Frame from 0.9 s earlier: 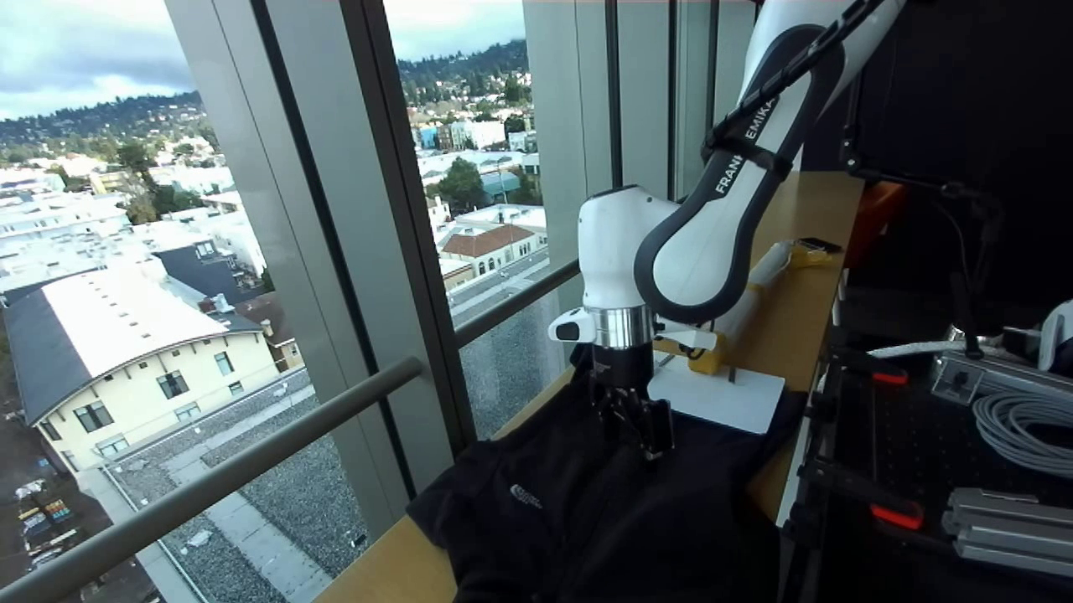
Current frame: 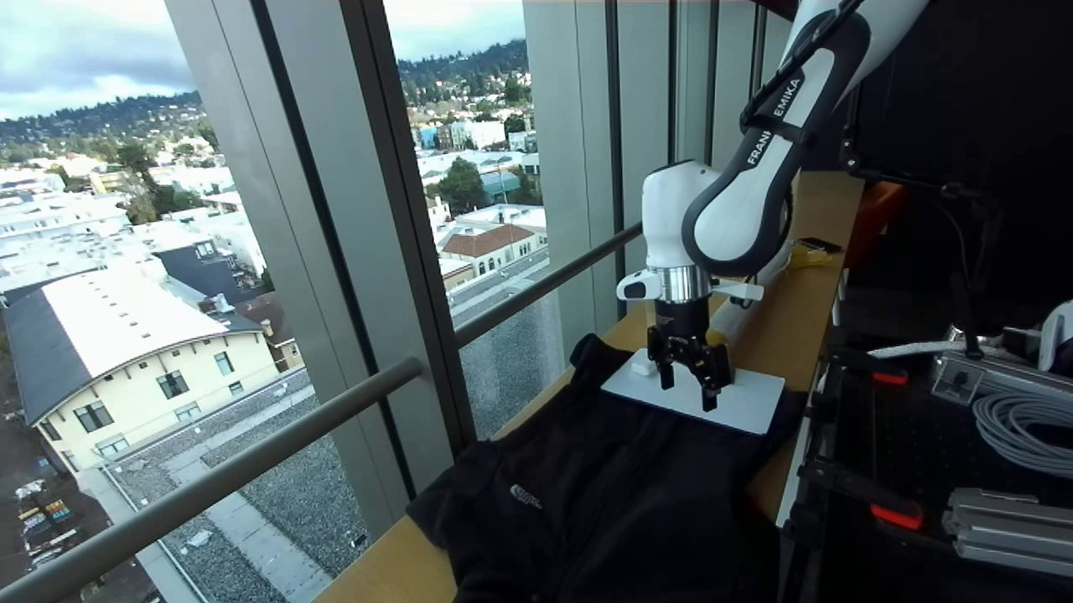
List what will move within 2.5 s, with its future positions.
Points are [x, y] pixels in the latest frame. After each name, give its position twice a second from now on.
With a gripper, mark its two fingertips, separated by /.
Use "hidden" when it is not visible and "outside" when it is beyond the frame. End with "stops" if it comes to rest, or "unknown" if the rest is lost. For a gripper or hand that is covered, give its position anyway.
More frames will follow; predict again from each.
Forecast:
gripper: [670, 389]/[708, 409] [674, 357]/[713, 374] [658, 329]/[695, 341] [640, 345]/[678, 353] [629, 355]/[667, 360] [636, 359]/[664, 363]

